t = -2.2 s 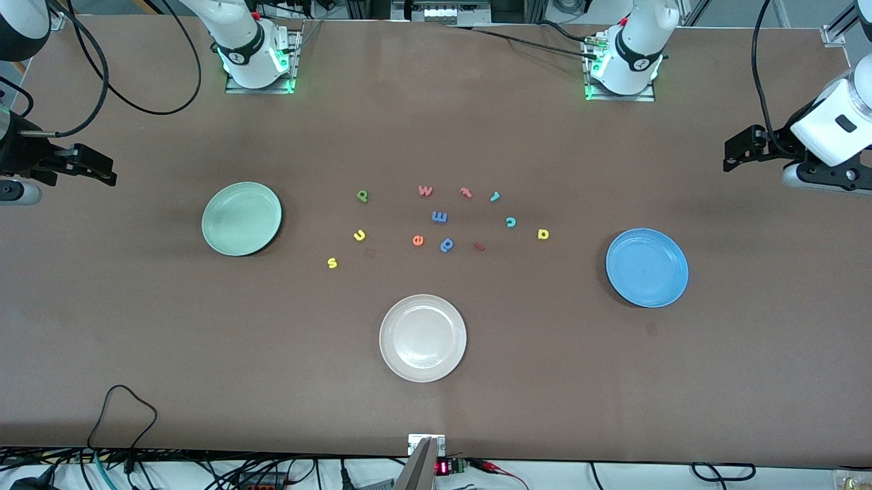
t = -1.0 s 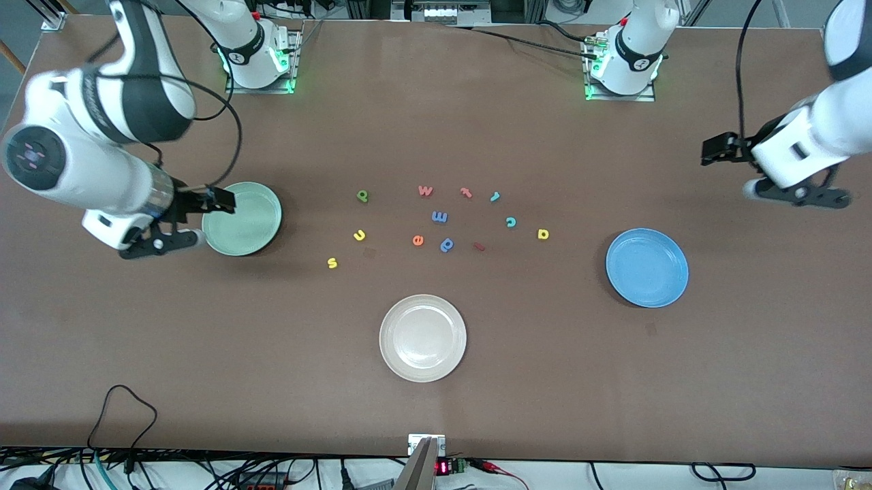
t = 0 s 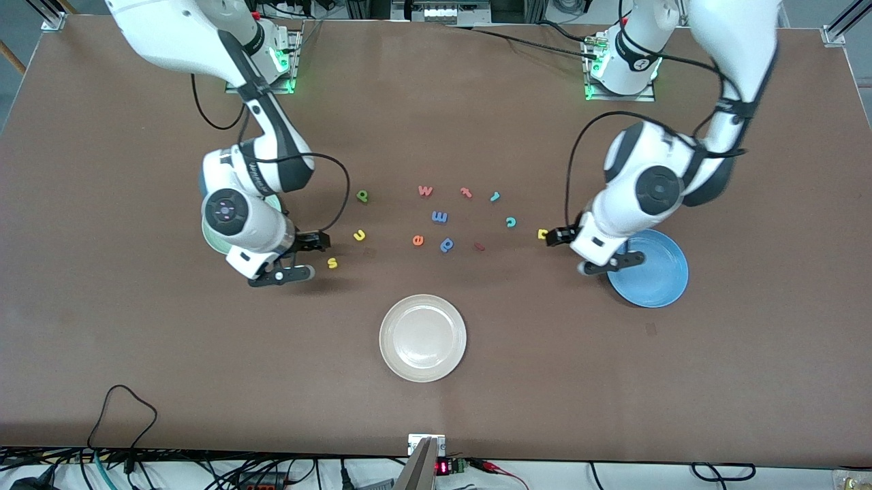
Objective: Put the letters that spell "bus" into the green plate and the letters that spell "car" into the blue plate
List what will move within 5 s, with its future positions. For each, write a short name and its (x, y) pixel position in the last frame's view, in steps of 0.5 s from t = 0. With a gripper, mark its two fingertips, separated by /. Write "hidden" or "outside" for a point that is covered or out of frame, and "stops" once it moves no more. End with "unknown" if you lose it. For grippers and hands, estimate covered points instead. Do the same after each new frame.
yellow letter s: (332, 263) (332, 263) (332, 263) (332, 263) (332, 263) (331, 263) (324, 266) hidden hidden (244, 226) (244, 227)
yellow letter a: (542, 234) hidden hidden hidden hidden hidden hidden hidden (638, 267) stops
robot's left gripper: (549, 242)/(586, 235) (526, 228)/(557, 229) (527, 232)/(552, 236) (530, 233)/(544, 235) (548, 228)/(558, 230) (596, 237)/(608, 239) (648, 260)/(660, 263) (630, 260)/(653, 266) (546, 223)/(581, 229) (510, 221)/(533, 221) (507, 221)/(527, 222)
robot's right gripper: (286, 254)/(323, 249) (309, 259)/(330, 255) (320, 261)/(339, 258) (323, 263)/(341, 260) (325, 263)/(341, 261) (329, 263)/(337, 262) (324, 265)/(332, 264) (255, 247)/(264, 246) (241, 228)/(249, 227) (236, 224)/(250, 223) (235, 227)/(269, 224)

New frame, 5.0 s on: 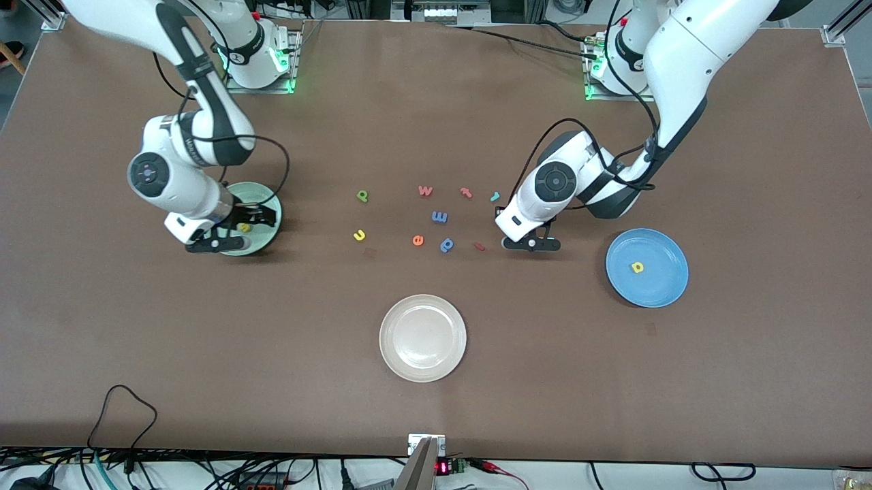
robot's left gripper: (507, 221)/(527, 222) (501, 222)/(520, 222) (506, 222)/(517, 222) (514, 221)/(523, 221) (585, 233)/(595, 235) (644, 259)/(654, 261) (619, 246)/(650, 252) (532, 204)/(569, 209) (488, 172)/(510, 182) (491, 192)/(509, 204) (490, 192)/(504, 202)
robot's right gripper: (235, 227)/(269, 224) (292, 240)/(321, 231) (339, 243)/(357, 234) (345, 244)/(362, 234) (349, 242)/(365, 232) (352, 240)/(367, 231) (353, 240)/(361, 235) (328, 244)/(337, 240) (253, 226)/(263, 224) (228, 217)/(239, 215) (223, 219)/(253, 214)

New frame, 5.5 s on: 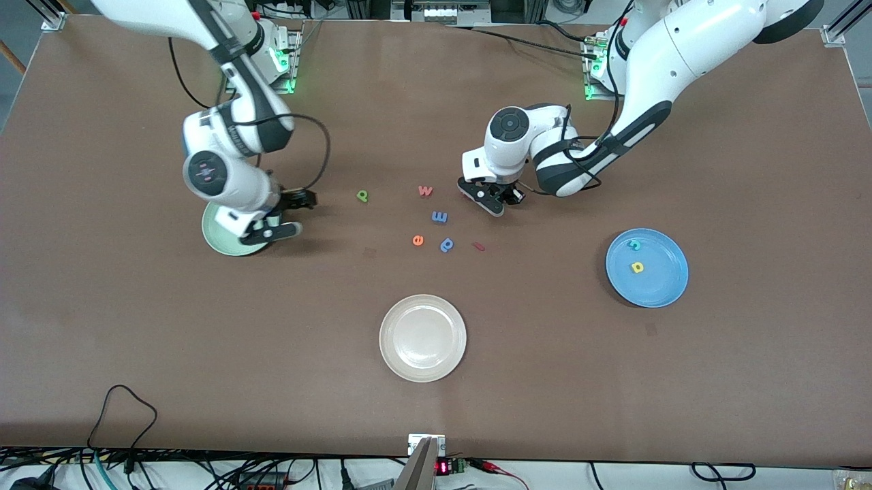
green letter b: (362, 196) (362, 196) hidden hidden hidden hidden hidden hidden (251, 211) stops
robot's left gripper: (492, 195)/(502, 202) (498, 204)/(503, 207) (546, 236)/(551, 240) (626, 258)/(632, 262) (644, 255)/(660, 263) (659, 242)/(698, 259) (707, 226)/(754, 241) (736, 213)/(788, 222) (751, 207)/(803, 206) (755, 205)/(808, 204) (724, 194)/(777, 197)
robot's right gripper: (274, 213)/(308, 206) (336, 202)/(357, 196) (356, 201)/(375, 195) (354, 200)/(373, 194) (354, 199)/(368, 194) (355, 198)/(365, 195) (323, 213)/(334, 210) (236, 214)/(247, 212) (218, 217)/(245, 213) (106, 202)/(156, 200) (51, 177)/(107, 178)

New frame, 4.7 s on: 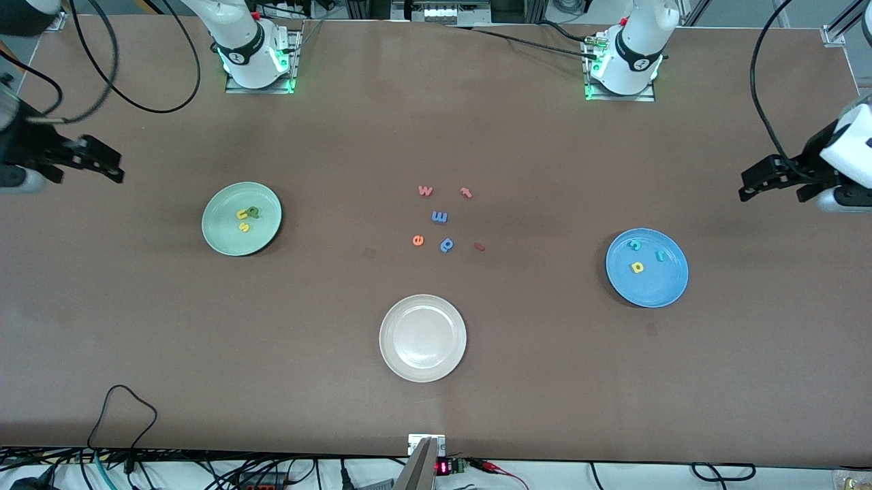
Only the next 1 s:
robot's left gripper: (742, 198)/(795, 198) (724, 192)/(778, 195) (725, 184)/(779, 188)

